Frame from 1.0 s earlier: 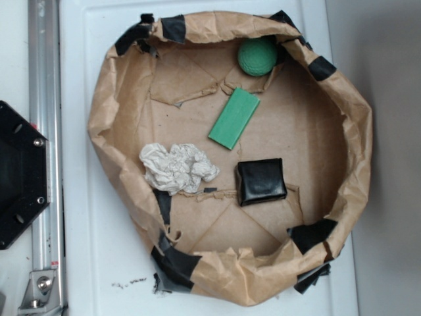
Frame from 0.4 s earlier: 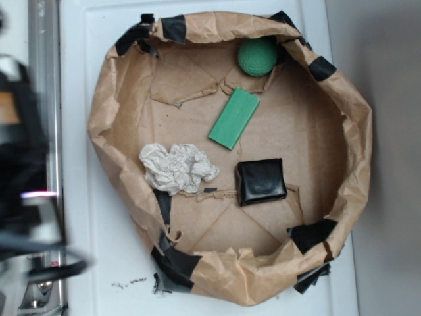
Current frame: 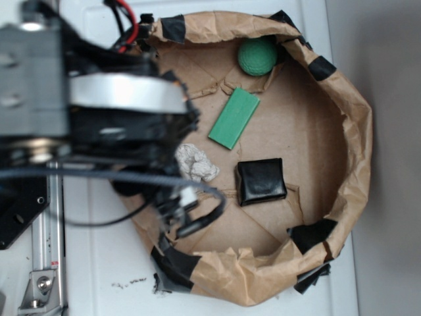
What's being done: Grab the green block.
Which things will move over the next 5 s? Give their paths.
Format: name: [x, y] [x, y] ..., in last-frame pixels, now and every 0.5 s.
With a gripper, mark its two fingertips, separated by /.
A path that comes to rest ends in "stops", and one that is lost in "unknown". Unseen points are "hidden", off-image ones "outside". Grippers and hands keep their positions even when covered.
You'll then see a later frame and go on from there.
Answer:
green block: [234, 118] [235, 118] [253, 119] [270, 118] [263, 122] [257, 124] [257, 124] [257, 124] [257, 124] [241, 128] [232, 130]
black square box: [261, 182] [261, 182] [261, 182] [261, 182] [261, 182] [259, 182] [259, 182] [259, 182] [259, 182] [253, 191] [249, 197]
black robot gripper: [168, 211]/[122, 148] [209, 169]/[157, 115] [261, 145]/[204, 94] [284, 140]/[228, 90] [270, 145]/[214, 94] [203, 163]/[154, 106] [194, 168]/[150, 112] [233, 147]/[174, 97] [284, 138]/[222, 91] [266, 146]/[212, 97] [255, 151]/[205, 100]

